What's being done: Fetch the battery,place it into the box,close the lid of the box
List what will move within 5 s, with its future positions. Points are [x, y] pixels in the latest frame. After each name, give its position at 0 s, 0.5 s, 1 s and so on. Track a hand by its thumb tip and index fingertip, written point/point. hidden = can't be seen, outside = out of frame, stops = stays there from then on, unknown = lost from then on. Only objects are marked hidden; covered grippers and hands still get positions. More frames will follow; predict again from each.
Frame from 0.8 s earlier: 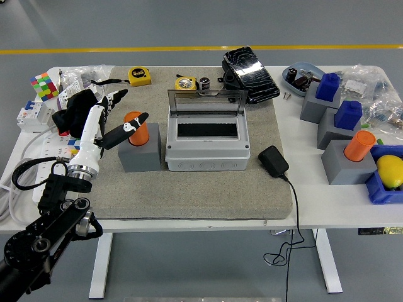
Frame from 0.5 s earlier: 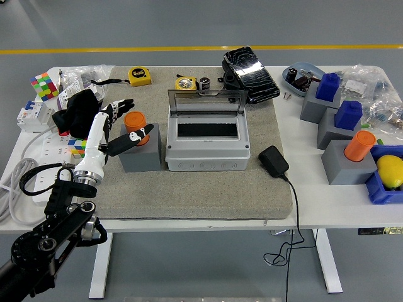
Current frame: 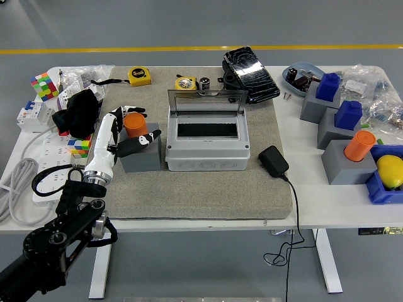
orange cylindrical battery: [137, 128] [134, 131] [135, 125] [173, 108] [202, 116] [208, 118] [205, 120] [202, 128] [199, 135] stops
black and white robot hand: [160, 131]/[144, 110] [160, 125]/[145, 119] [159, 113]/[147, 116] [203, 115]/[190, 99] [220, 132]/[220, 108] [224, 134]/[229, 109] [219, 135]/[225, 111] [225, 138]/[231, 103] [236, 138]/[242, 93] [247, 102]/[239, 59] [233, 113]/[215, 79]
human hand on the left: outside outside outside [28, 17]/[26, 26] [105, 44]/[103, 50] [100, 34]/[95, 38] [139, 22]/[137, 27] [137, 31]/[134, 35] [136, 39]/[133, 43] [137, 42]/[134, 46] [138, 43]/[135, 47]
human hand on the right: outside outside outside outside outside [239, 40]/[246, 57] [230, 104]/[249, 130] stops

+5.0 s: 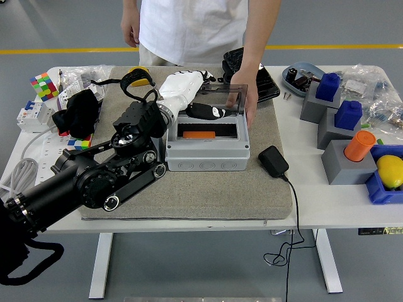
tinted transparent box lid: [207, 99] [207, 113] [207, 125] stops
black and white robot hand: [233, 113]/[215, 79] [232, 133]/[215, 102] [230, 149]/[214, 123] [224, 129]/[207, 104] [164, 88]/[155, 79] [110, 54]/[109, 58] [84, 48]/[88, 53] [76, 47]/[81, 52] [69, 45]/[74, 50] [69, 44]/[74, 49] [75, 48]/[80, 53]
human hand on the left: [138, 43]/[135, 47] [139, 39]/[136, 43] [139, 31]/[137, 36] outside outside outside outside outside outside outside outside
human hand on the right: [229, 105]/[249, 127] [229, 105]/[249, 128] [229, 105]/[249, 128] [215, 71]/[232, 82] outside outside outside outside outside outside outside

